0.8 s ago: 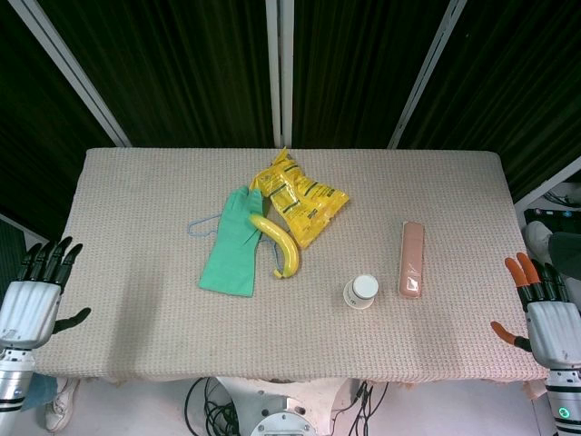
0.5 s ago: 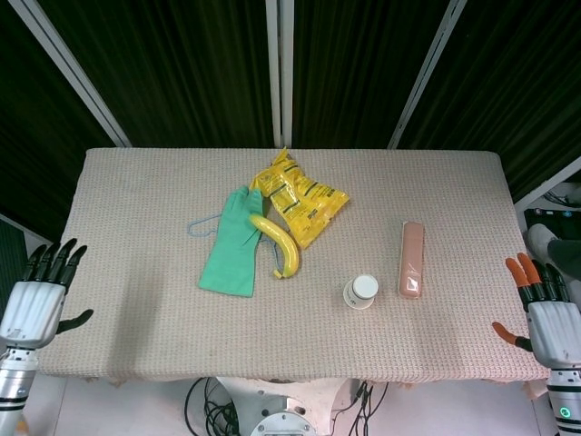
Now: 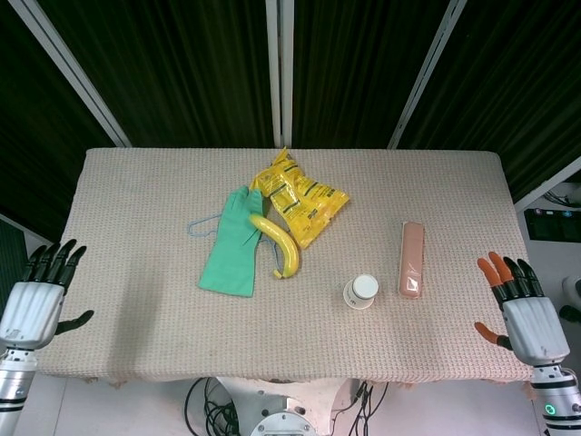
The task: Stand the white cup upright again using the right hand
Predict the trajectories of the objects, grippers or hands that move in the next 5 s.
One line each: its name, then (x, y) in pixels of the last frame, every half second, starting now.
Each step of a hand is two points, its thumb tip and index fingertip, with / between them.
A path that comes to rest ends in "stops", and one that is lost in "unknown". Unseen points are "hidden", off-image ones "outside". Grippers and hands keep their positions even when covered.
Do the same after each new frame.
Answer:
white paper cup: (361, 292) (361, 292) (361, 292) (361, 292) (352, 291) (339, 291) (332, 285) stops
right robot hand: (477, 324)/(479, 260) (399, 307)/(383, 265) (361, 302)/(335, 268) (356, 301)/(336, 278) (353, 298)/(340, 279) (341, 302)/(337, 277) (347, 308)/(337, 263) (347, 308)/(326, 252) (333, 303)/(306, 256) (327, 303)/(304, 269) (323, 304)/(309, 279)

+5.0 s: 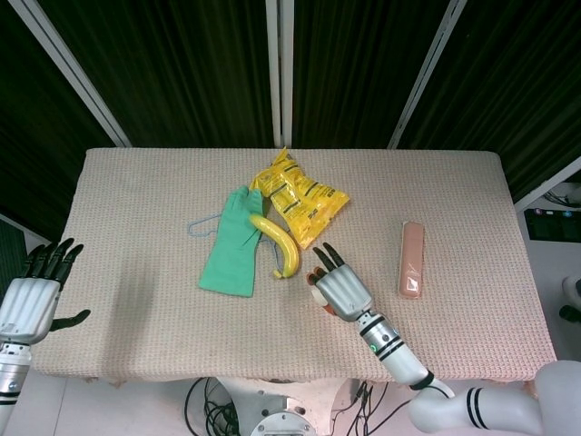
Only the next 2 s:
white paper cup: (330, 287) (329, 291) (330, 294) (341, 298) (351, 301)
right robot hand: (323, 304)/(309, 279) (325, 302)/(317, 276) (328, 302)/(325, 275) (341, 313)/(340, 278) (360, 324)/(361, 260)

